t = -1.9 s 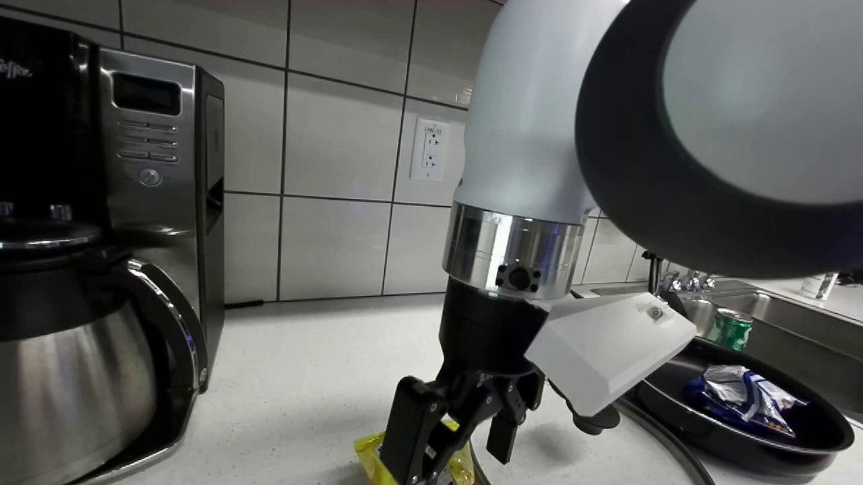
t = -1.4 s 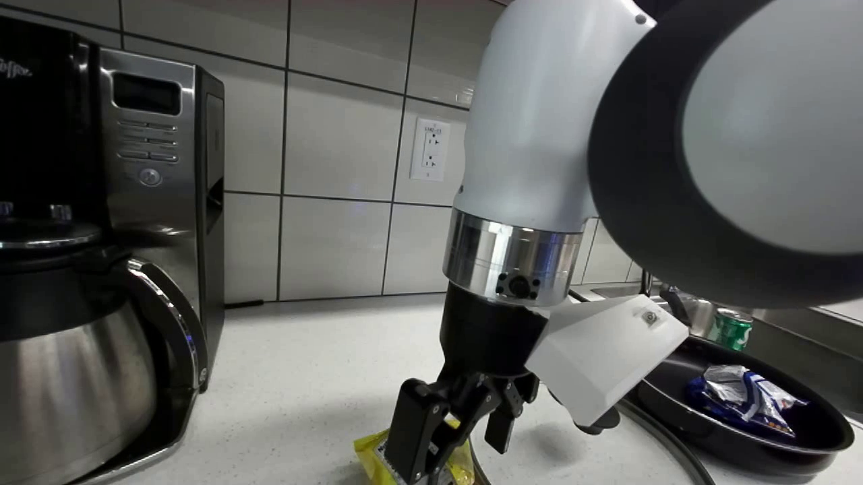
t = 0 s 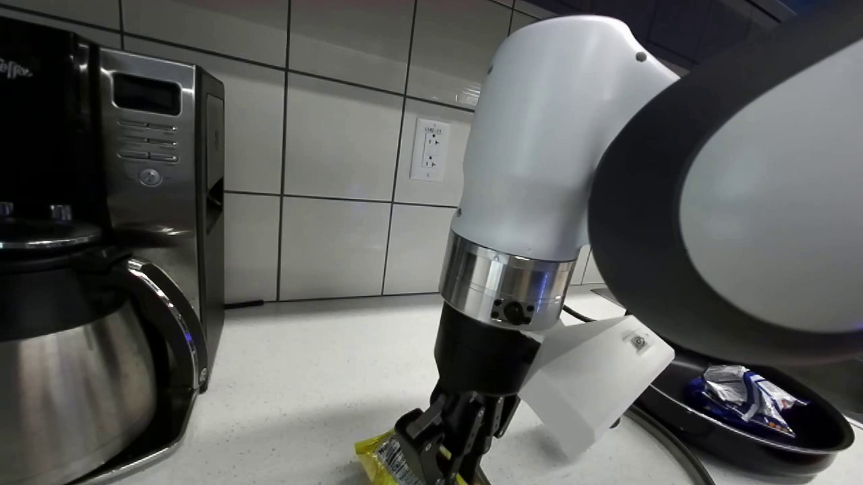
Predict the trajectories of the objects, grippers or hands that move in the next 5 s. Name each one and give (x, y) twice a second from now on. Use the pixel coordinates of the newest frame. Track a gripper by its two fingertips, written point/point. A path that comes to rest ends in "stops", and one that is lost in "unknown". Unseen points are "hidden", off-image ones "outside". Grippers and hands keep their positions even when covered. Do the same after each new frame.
yellow snack bag: (426, 481) (425, 479) (428, 460) (461, 418) (517, 387) (579, 374) (639, 366) (689, 356) (714, 347) (724, 340) (711, 340)
gripper: (459, 473)/outside (443, 479)/(442, 480) (436, 455)/(435, 456) (455, 390)/(455, 390) (513, 362)/(512, 362) (570, 349)/(570, 350) (635, 346)/(634, 346) (682, 339)/(681, 339) (725, 326)/(724, 326) (727, 324)/(726, 324) (709, 330)/(709, 330)

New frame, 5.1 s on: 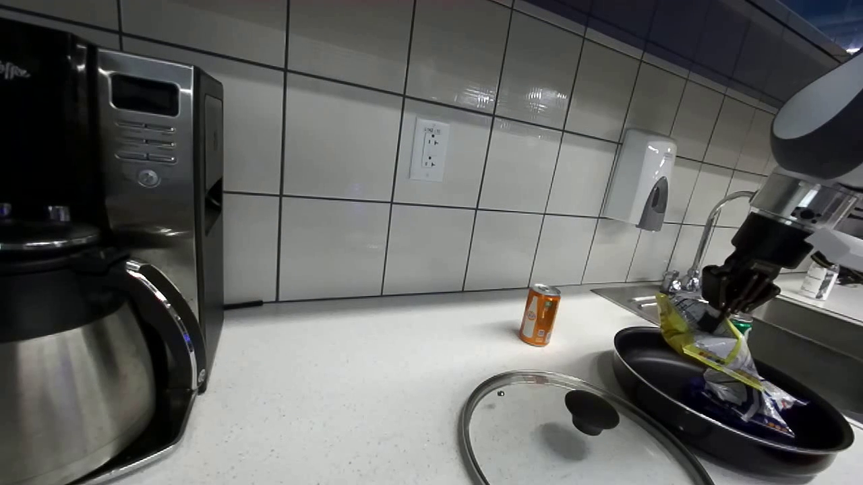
yellow snack bag: (708, 339) (692, 333) (681, 345) (678, 357) stops
gripper: (707, 329)/(707, 329) (691, 321)/(691, 321) (687, 324)/(683, 323) (695, 328)/(667, 316) (690, 321)/(652, 312) (670, 312)/(642, 312) (644, 306)/(627, 311) (639, 319)/(629, 328) (640, 320)/(630, 329) stops

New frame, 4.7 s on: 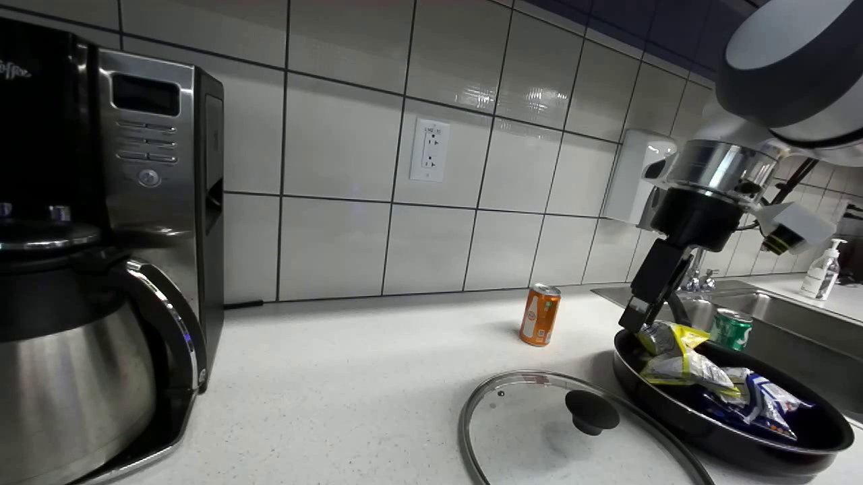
glass lid with black knob: (587, 446) (587, 446) (587, 446) (587, 446) (587, 446) (587, 446) (587, 446) (588, 446) (580, 447) (568, 441) (565, 427)
gripper: (640, 320)/(630, 330) (639, 330)/(626, 340) (642, 356)/(621, 372) (628, 380)/(601, 399) (616, 385)/(586, 405) (612, 391)/(579, 411) (607, 400)/(572, 420) (594, 403)/(568, 419) (586, 403)/(563, 419) (559, 398)/(537, 416) (563, 372)/(544, 389)

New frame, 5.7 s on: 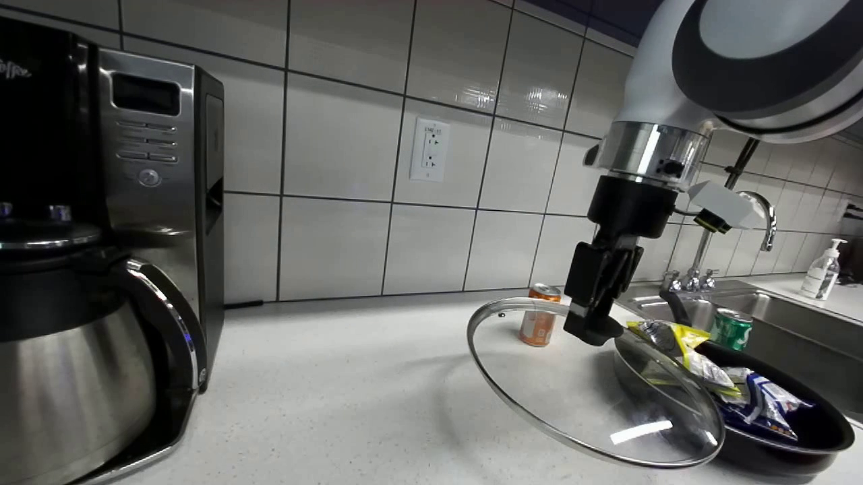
yellow snack bag: (678, 357) (678, 357) (678, 357) (678, 357) (678, 357) (678, 357) (679, 357) (681, 359) (683, 361) (687, 365) (692, 368)
glass lid with black knob: (596, 381) (635, 364) (680, 360) (722, 361) (747, 365) (750, 365) (745, 368) (740, 372) (734, 374) (738, 380) (744, 384)
gripper: (591, 322)/(574, 333) (628, 312)/(612, 319) (671, 308)/(660, 313) (714, 316)/(708, 322) (744, 323)/(742, 328) (743, 322)/(741, 327) (733, 329)/(731, 334) (727, 332)/(725, 338) (719, 332)/(718, 338) (723, 342)/(722, 349) (729, 340)/(729, 349)

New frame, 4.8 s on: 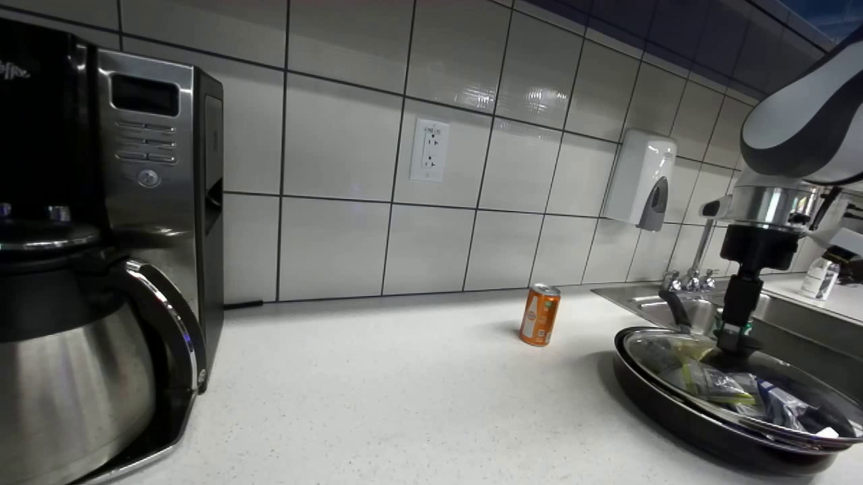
gripper: (728, 342)/(728, 350) (729, 340)/(729, 349) (726, 338)/(726, 347) (726, 341)/(724, 350) (719, 341)/(716, 350) (717, 337)/(713, 347) (715, 306)/(710, 318) (733, 301)/(732, 314) (774, 313)/(772, 328) (792, 323)/(786, 338) (792, 324)/(786, 339)

